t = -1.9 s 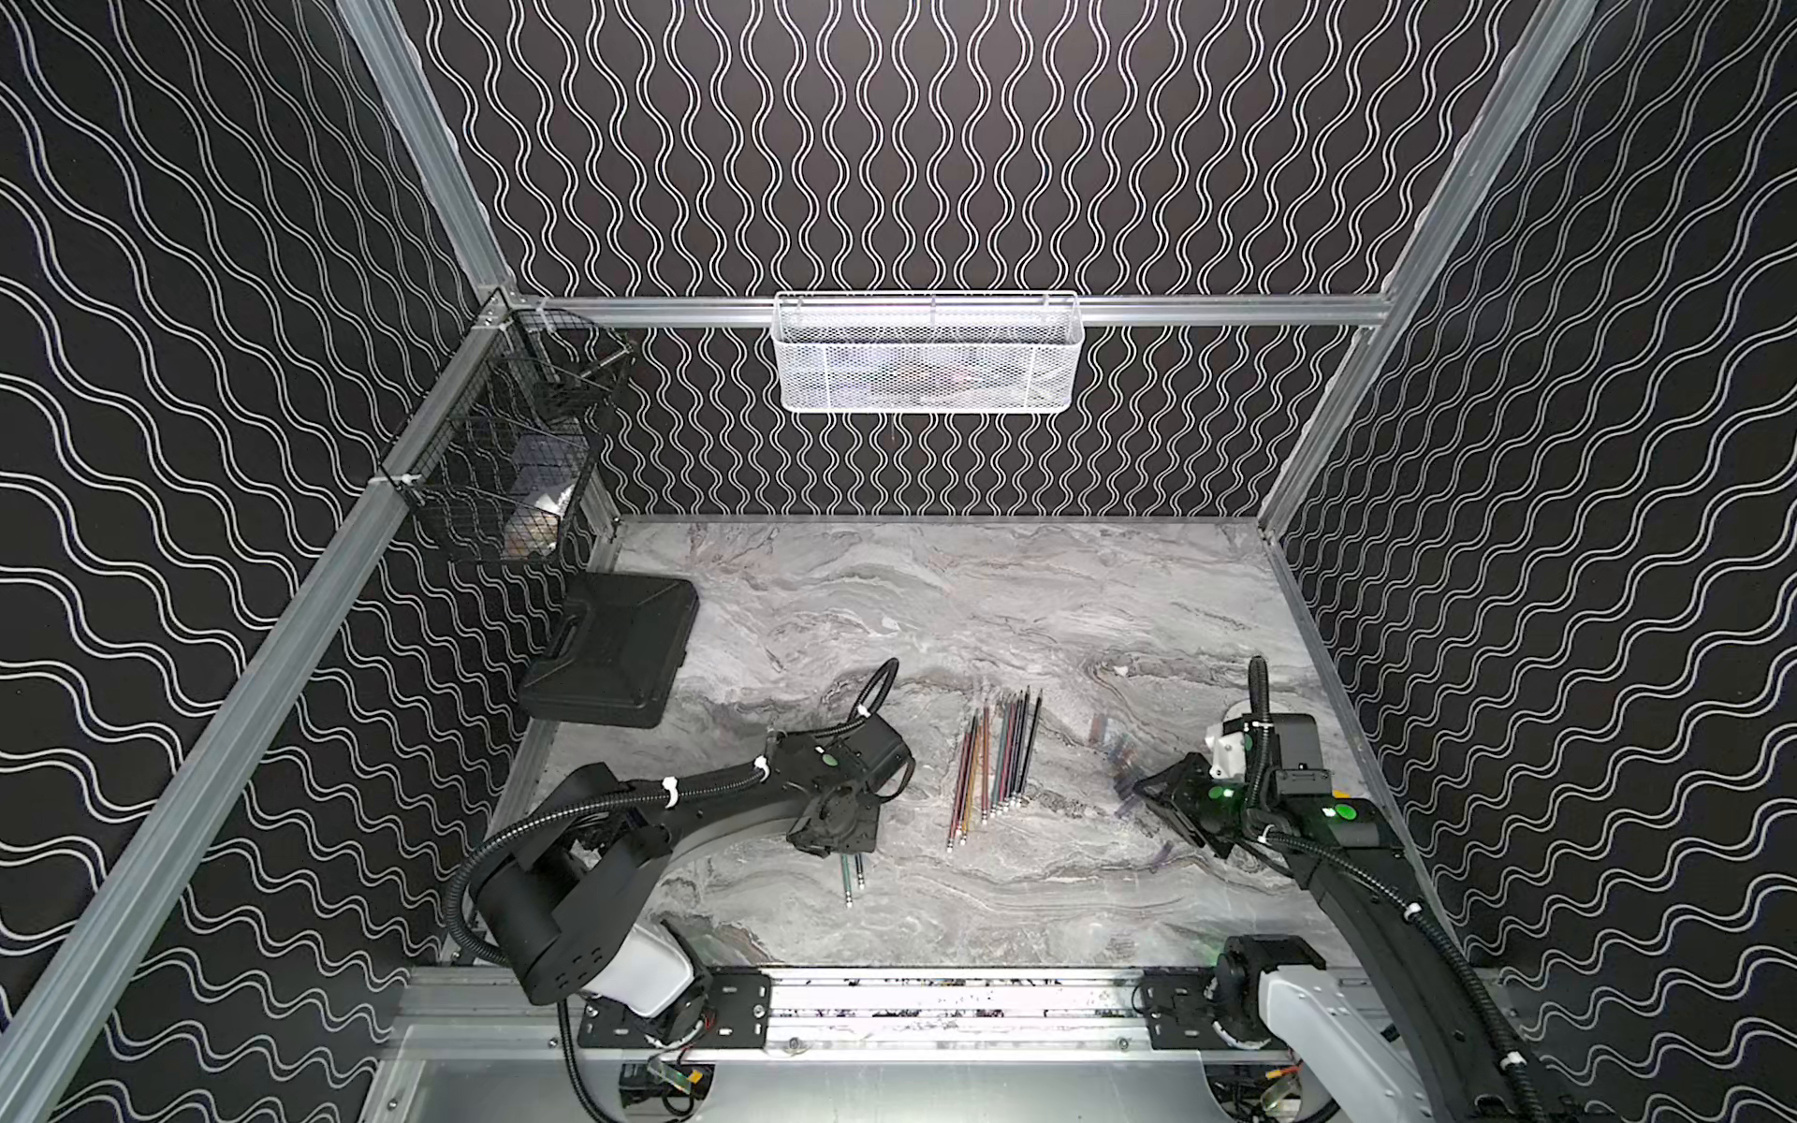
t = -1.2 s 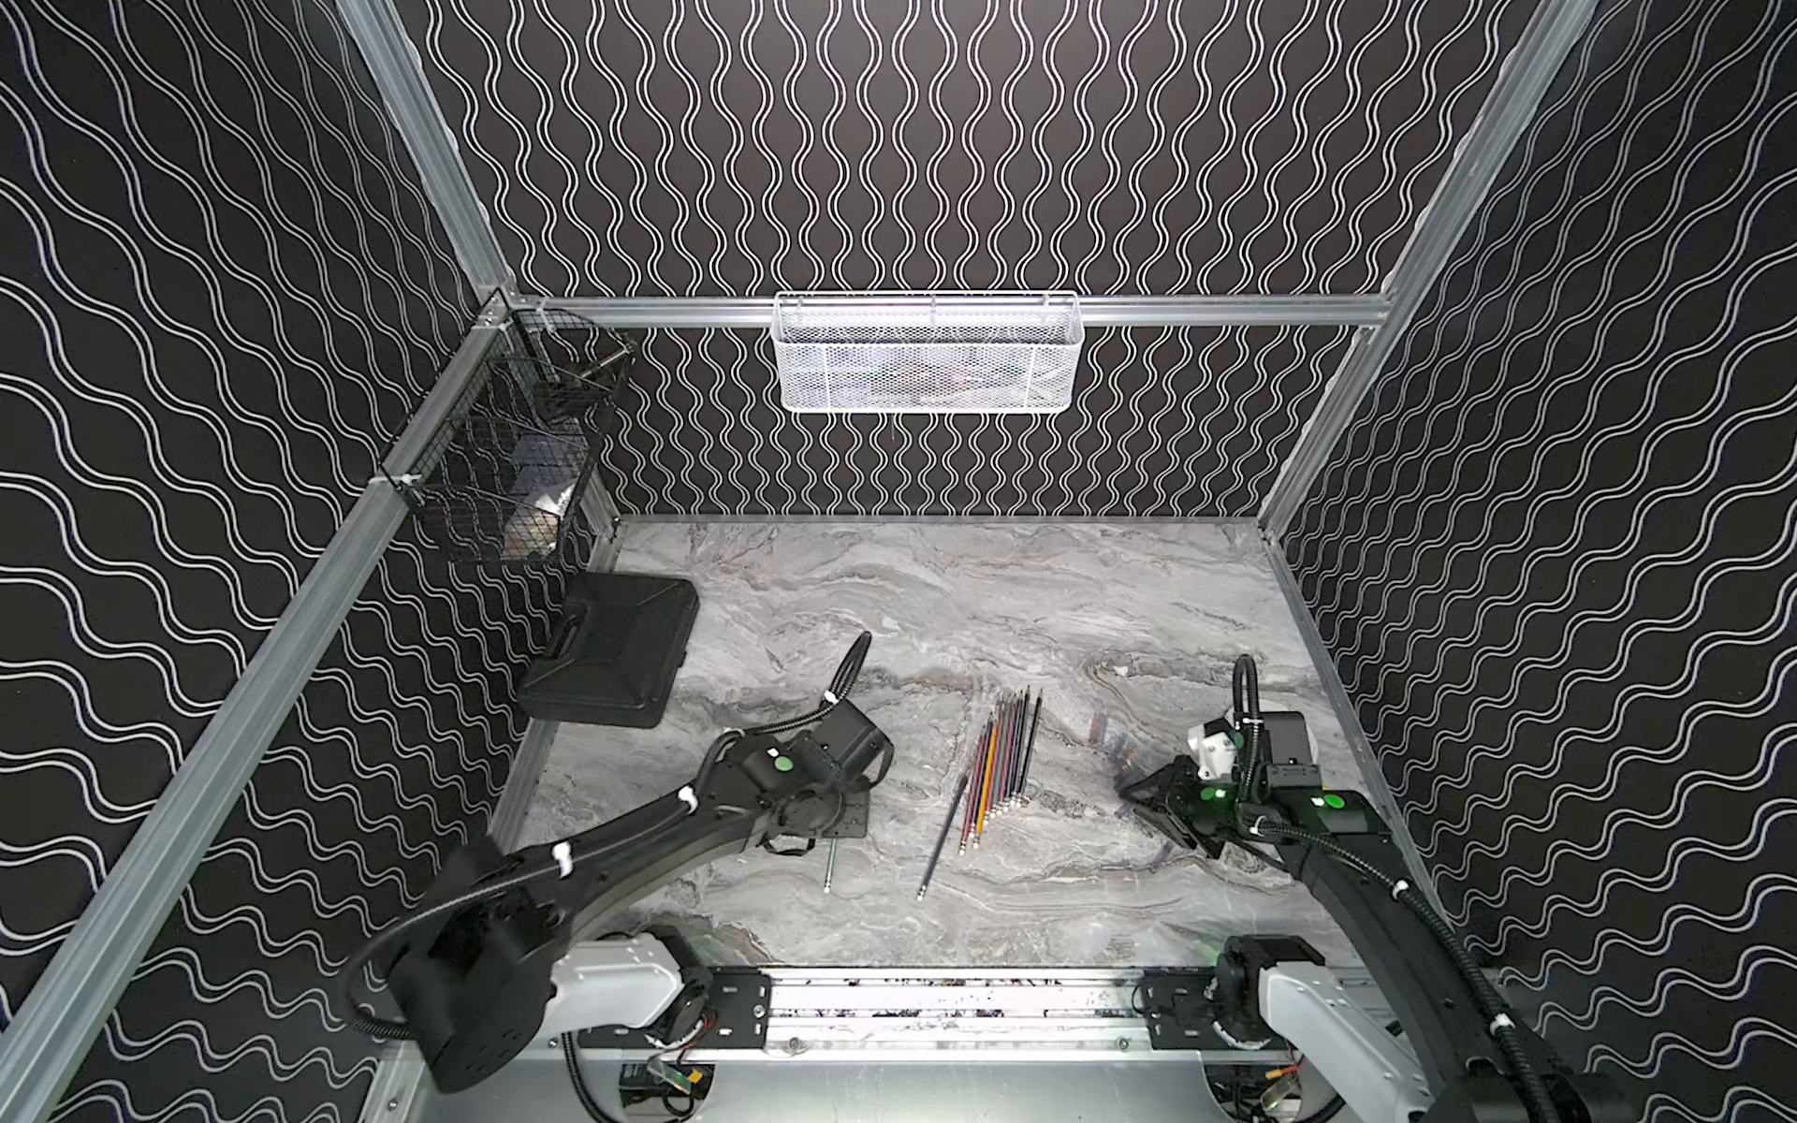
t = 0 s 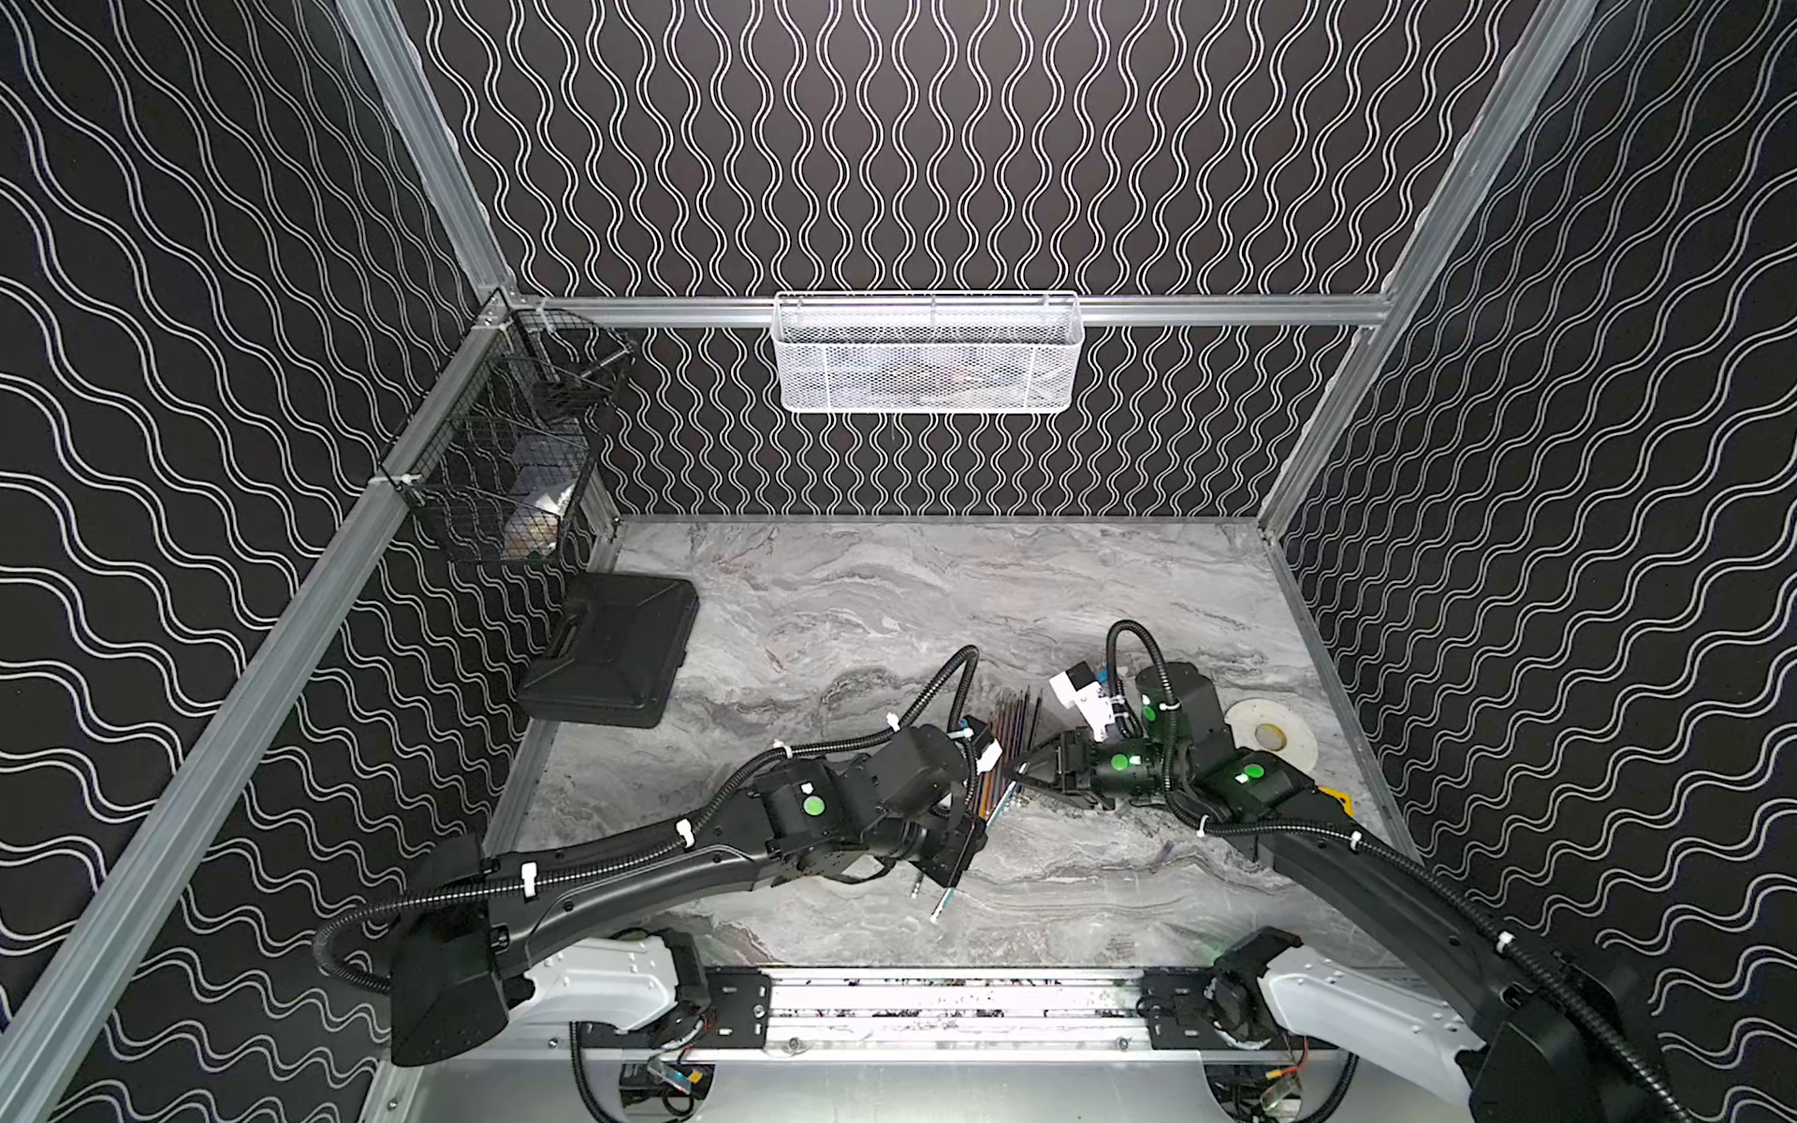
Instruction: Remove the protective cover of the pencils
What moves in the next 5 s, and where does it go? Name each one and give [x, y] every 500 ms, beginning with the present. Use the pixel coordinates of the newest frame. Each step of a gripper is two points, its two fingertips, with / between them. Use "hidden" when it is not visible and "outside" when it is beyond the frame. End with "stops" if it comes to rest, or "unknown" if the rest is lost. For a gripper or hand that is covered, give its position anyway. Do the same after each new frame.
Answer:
green pencil: [955, 825] [960, 827] [965, 828] [927, 849] [865, 807] [880, 801] [903, 813] [936, 828] stops
robot's left gripper: [981, 840]/[984, 842] [973, 841]/[984, 849] [976, 845]/[980, 847] [940, 875]/[943, 878] [871, 809]/[875, 809] [885, 819]/[889, 820] [884, 820]/[898, 822] [923, 813]/[938, 818] [951, 846]/[965, 851] stops
robot's right gripper: [1005, 771]/[1012, 776] [1005, 759]/[1007, 761] [1009, 755]/[1011, 757] [1080, 690]/[1082, 692] [1155, 756]/[1158, 759] [1155, 807]/[1158, 811] [1145, 820]/[1148, 824] [1140, 816]/[1151, 830] stops

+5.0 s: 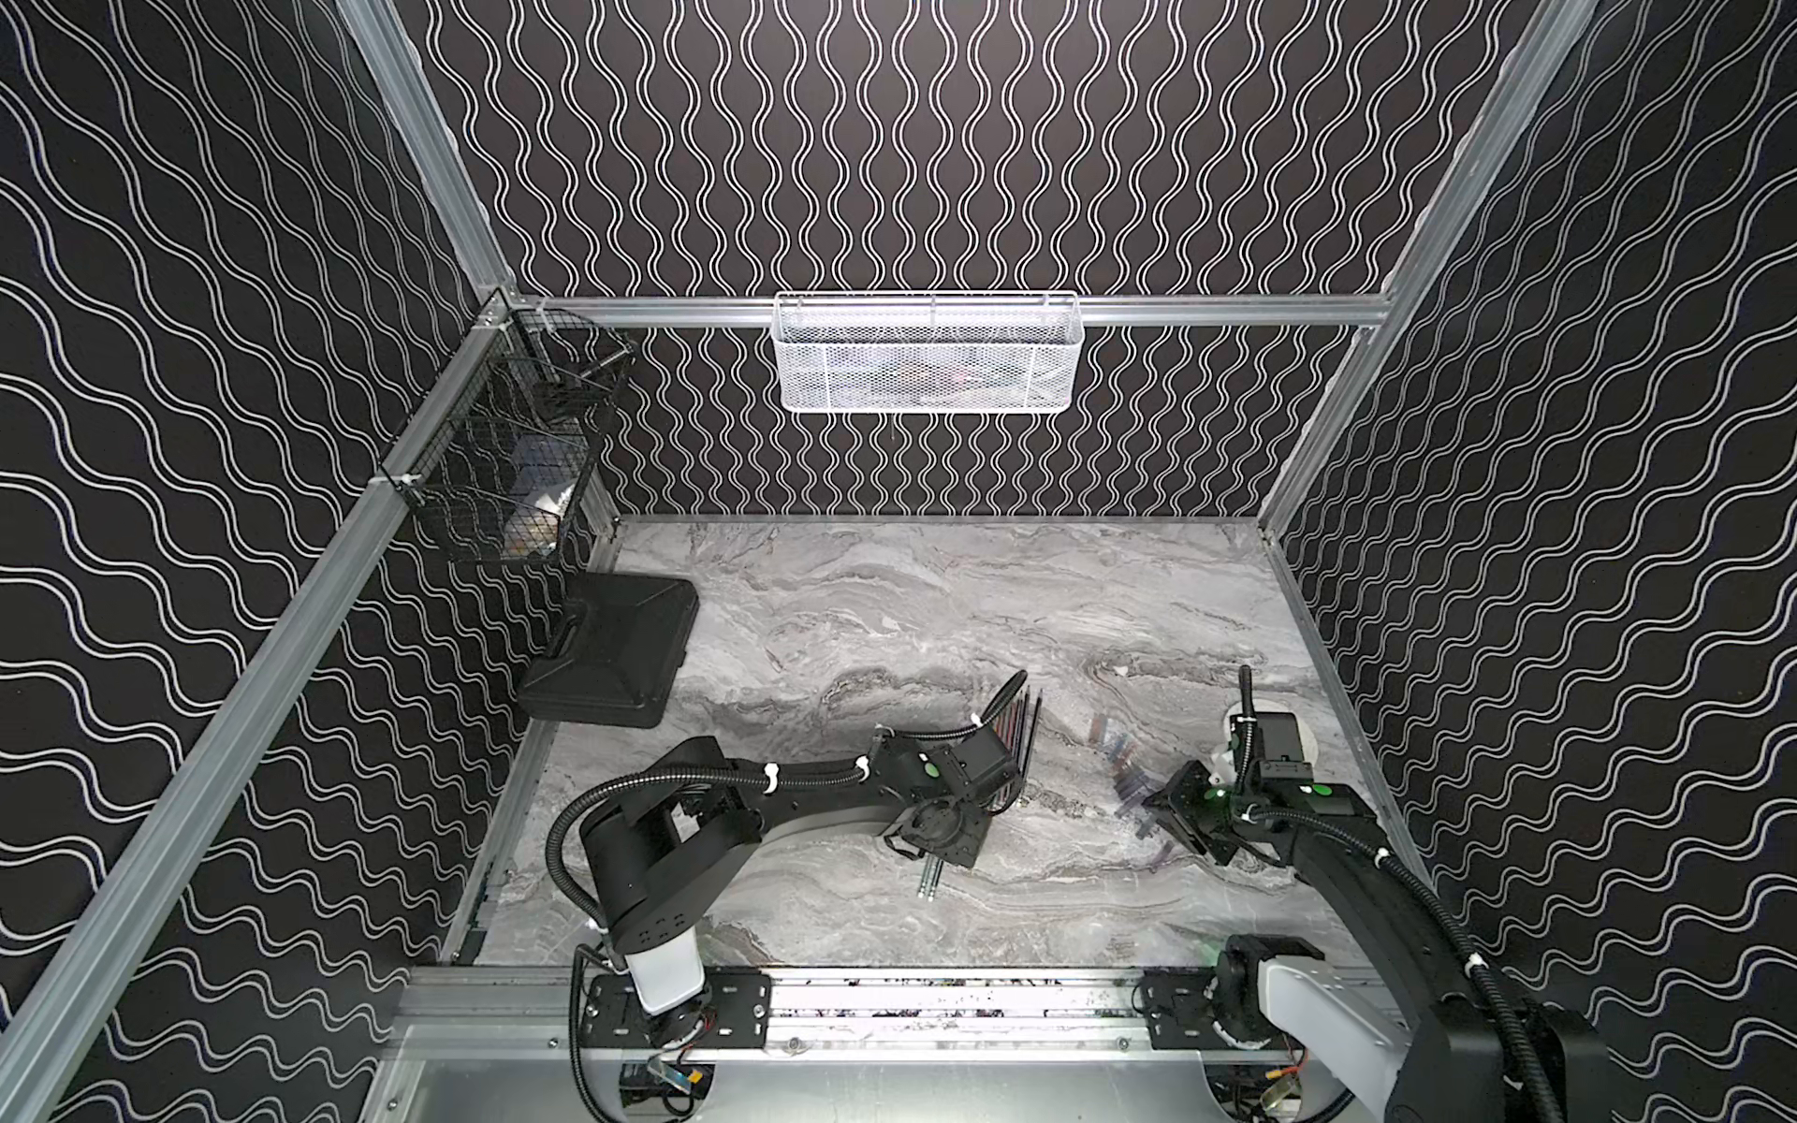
green pencil: [938, 828] [918, 828] [898, 820] stops
dark blue pencil: [949, 831] [929, 828] [913, 823] [910, 823] [910, 823] [918, 825] [916, 823] [922, 807] [946, 803] [956, 806] [960, 808]
robot's left gripper: [948, 836]/[961, 842] [945, 841]/[955, 845] [907, 818]/[920, 823] [899, 823]/[912, 827] [899, 828]/[912, 833] [909, 836]/[921, 840] [915, 836]/[919, 837] [924, 803]/[928, 804] [946, 815]/[950, 817] [956, 817]/[960, 819] [955, 819]/[965, 824]
robot's right gripper: [1146, 804]/[1157, 818] [1145, 804]/[1157, 819] [1145, 805]/[1156, 820] [1144, 805]/[1155, 819] [1142, 804]/[1154, 818] [1141, 805]/[1153, 819] [1142, 804]/[1153, 819] [1137, 769]/[1153, 787] [1013, 755]/[1027, 763] [982, 735]/[993, 741] [981, 723]/[983, 725]

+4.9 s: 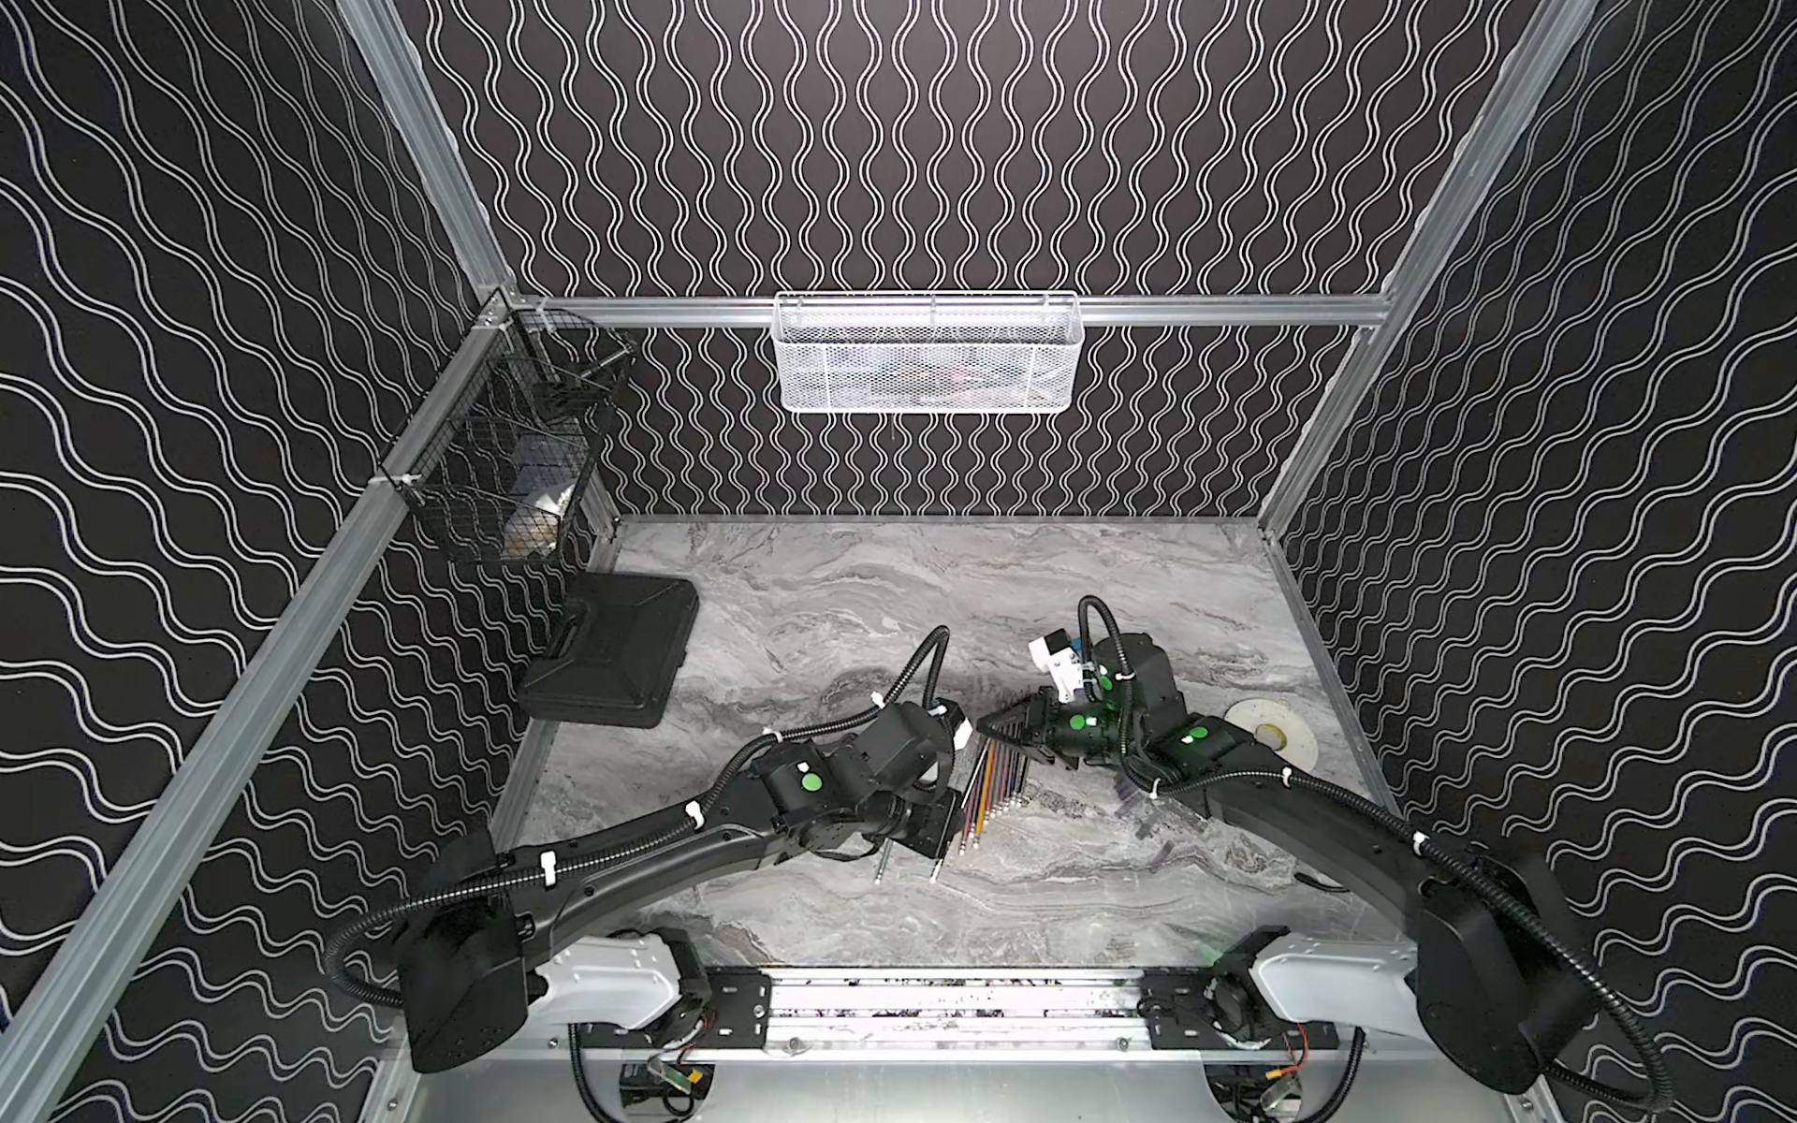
robot's left gripper: [955, 819]/[965, 823] [956, 821]/[966, 826] [954, 841]/[958, 842] [930, 838]/[934, 839] [932, 833]/[936, 834] [930, 803]/[949, 809] [887, 782]/[932, 795] [869, 762]/[912, 772] [785, 702]/[862, 715] [745, 692]/[814, 700] [723, 678]/[793, 682]
robot's right gripper: [981, 726]/[983, 727] [982, 719]/[984, 720] [1034, 679]/[1036, 681] [1142, 707]/[1144, 710] [1156, 802]/[1158, 805] [1156, 821]/[1159, 825] [1154, 829]/[1158, 834] [1149, 825]/[1158, 835] [1175, 683]/[1231, 721] [1151, 720]/[1218, 734] [1164, 661]/[1231, 679]

